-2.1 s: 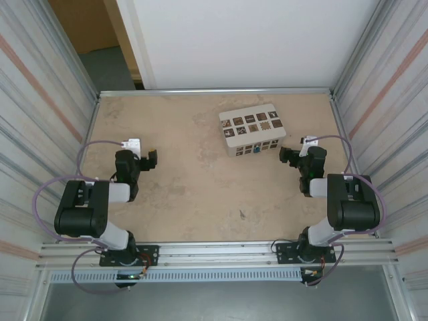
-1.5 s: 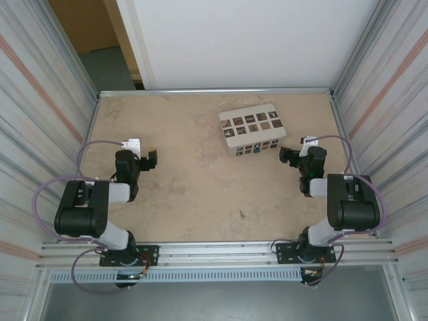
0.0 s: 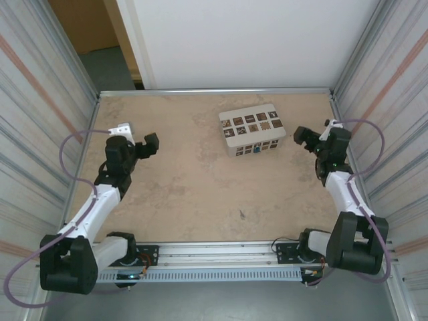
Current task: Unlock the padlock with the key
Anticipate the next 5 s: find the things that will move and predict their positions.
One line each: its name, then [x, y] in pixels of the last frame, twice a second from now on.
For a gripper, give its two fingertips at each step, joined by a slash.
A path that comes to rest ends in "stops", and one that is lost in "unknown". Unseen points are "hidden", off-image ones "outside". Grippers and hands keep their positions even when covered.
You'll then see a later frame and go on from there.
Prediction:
white box with picture tiles: [252, 130] [252, 130] [252, 130] [248, 132] [239, 137] [226, 149] stops
small blue padlock: [257, 149] [257, 149] [257, 149] [251, 152] [239, 159] [220, 169] stops
robot's left gripper: [131, 140]/[153, 135] [184, 148]/[203, 144] [215, 143]/[231, 138] [222, 144]/[237, 138] [212, 148]/[227, 141] [195, 152]/[210, 144] [189, 151]/[205, 143] [180, 168]/[196, 162] [182, 189]/[198, 182] stops
robot's right gripper: [300, 130]/[320, 138] [286, 127]/[300, 139] [272, 121]/[284, 132] [265, 124]/[278, 134] [254, 137]/[269, 145] [236, 158]/[252, 163] [241, 165]/[259, 170] [247, 190]/[263, 192] [245, 213]/[254, 215] [242, 215]/[247, 216] [242, 216]/[245, 217]

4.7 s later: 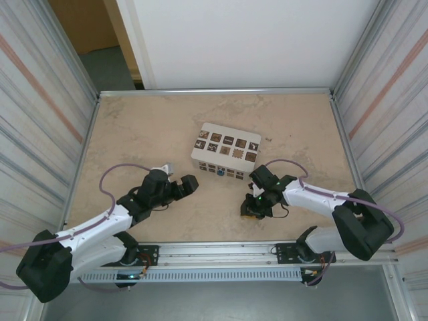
small metal key: [242, 214] [242, 214] [240, 206] [238, 197] [231, 176] [219, 165] [215, 162] [216, 161] [218, 160] [218, 160] [216, 154]
robot's left gripper: [181, 190]/[197, 182] [180, 190]/[196, 182] [179, 191]/[196, 184] [184, 181]/[199, 173] [201, 175]/[205, 157] [217, 170]/[215, 151] [219, 165]/[217, 149] [218, 161]/[217, 151] [218, 158]/[217, 154] [218, 157]/[218, 157] [215, 149]/[215, 149]
robot's right gripper: [242, 215]/[246, 216] [242, 217]/[245, 217] [241, 214]/[241, 214] [239, 195]/[239, 195] [233, 175]/[234, 175] [219, 163]/[220, 163] [215, 163]/[215, 163] [216, 160]/[217, 160] [218, 158]/[218, 158] [219, 160]/[220, 160] [225, 155]/[229, 155]

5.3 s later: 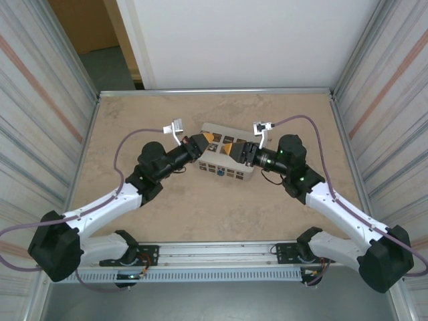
small metal key: [214, 139] [216, 141] [214, 143] [215, 144] [224, 148] [234, 155] [232, 155] [229, 153] [227, 152] stops
robot's left gripper: [213, 137]/[213, 137] [216, 137]/[216, 137] [216, 136]/[216, 136] [215, 136]/[216, 136] [197, 141]/[205, 142] [190, 172]/[203, 172] [197, 178]/[209, 177] [204, 177]/[214, 176] [208, 172]/[218, 173] [209, 168]/[219, 169] [211, 169]/[219, 170]
robot's right gripper: [226, 146]/[230, 145] [216, 148]/[219, 146] [213, 146]/[215, 145] [215, 146]/[215, 146] [227, 151]/[227, 151] [237, 157]/[237, 157] [234, 158]/[234, 158] [230, 156]/[230, 156] [226, 155]/[226, 155] stops

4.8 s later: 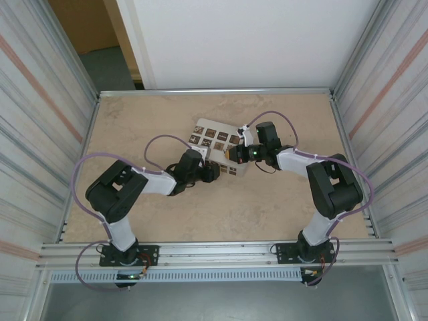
small metal key: [224, 151] [224, 151] [224, 150] [225, 151] [232, 160] [238, 177] [237, 187] [233, 181] [230, 175] [228, 171] [228, 169]
robot's left gripper: [209, 168]/[218, 169] [212, 168]/[219, 169] [213, 168]/[220, 169] [216, 168]/[221, 169] [218, 168]/[221, 169] [220, 171]/[224, 170] [222, 169]/[225, 167] [222, 169]/[226, 168] [223, 169]/[226, 168] [223, 169]/[227, 167] [225, 167]/[225, 167]
robot's right gripper: [226, 155]/[226, 155] [226, 154]/[226, 154] [226, 154]/[226, 154] [226, 154]/[226, 154] [235, 156]/[235, 156] [239, 183]/[239, 183] [239, 188]/[239, 188] [235, 183]/[235, 183] [231, 177]/[231, 177] [229, 176]/[229, 175] [230, 173]/[230, 172]

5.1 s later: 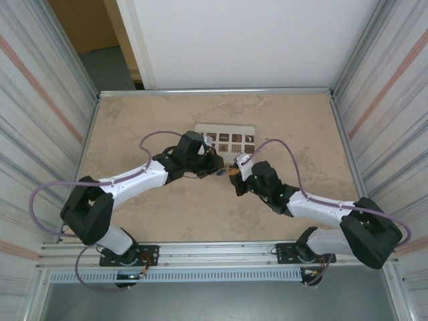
white box with picture tiles: [225, 148] [224, 148] [224, 148] [224, 148] [224, 148] [222, 149] [213, 154] [212, 155] [211, 156] stops
small blue padlock: [220, 172] [221, 170] [221, 170] [221, 170] [222, 170] [220, 171] [210, 175] [211, 177] hidden hidden hidden
small metal key: [228, 169] [230, 169] [236, 151] [230, 144] [221, 151] [219, 152] [210, 156] [215, 156] [218, 155] [213, 157] [213, 157]
robot's left gripper: [225, 166]/[225, 166] [223, 164]/[224, 163] [206, 164]/[213, 162] [194, 166]/[206, 164] [191, 170]/[204, 170] [191, 171]/[205, 170] [191, 174]/[204, 174] [192, 180]/[205, 180] [198, 179]/[211, 179] [199, 179]/[209, 178] [202, 179]/[209, 179]
robot's right gripper: [230, 173]/[230, 173] [232, 172]/[233, 172] [237, 153]/[237, 152] [229, 147]/[229, 147] [222, 155]/[222, 155] [222, 154]/[222, 154] [208, 160]/[208, 160] [219, 158]/[220, 158] [218, 159]/[218, 159] stops

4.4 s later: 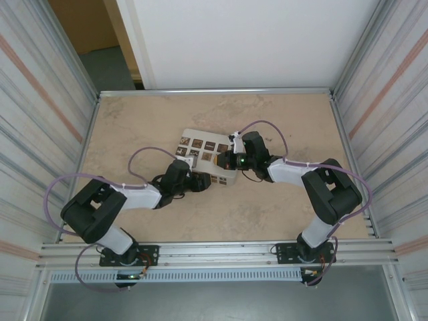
small metal key: [213, 157] [213, 157] [213, 157] [215, 158] [222, 168] [228, 182] [221, 185] [215, 177] [213, 175] [213, 171] [213, 171]
robot's left gripper: [199, 178]/[210, 178] [201, 179]/[209, 179] [204, 179]/[211, 179] [206, 179]/[211, 179] [206, 178]/[210, 177] [207, 179]/[211, 178] stops
robot's right gripper: [215, 160]/[215, 160] [215, 160]/[215, 160] [215, 160]/[215, 160] [215, 161]/[215, 161] [227, 167]/[227, 167] [229, 188]/[229, 187] [223, 188]/[223, 187] [217, 182]/[217, 182] stops

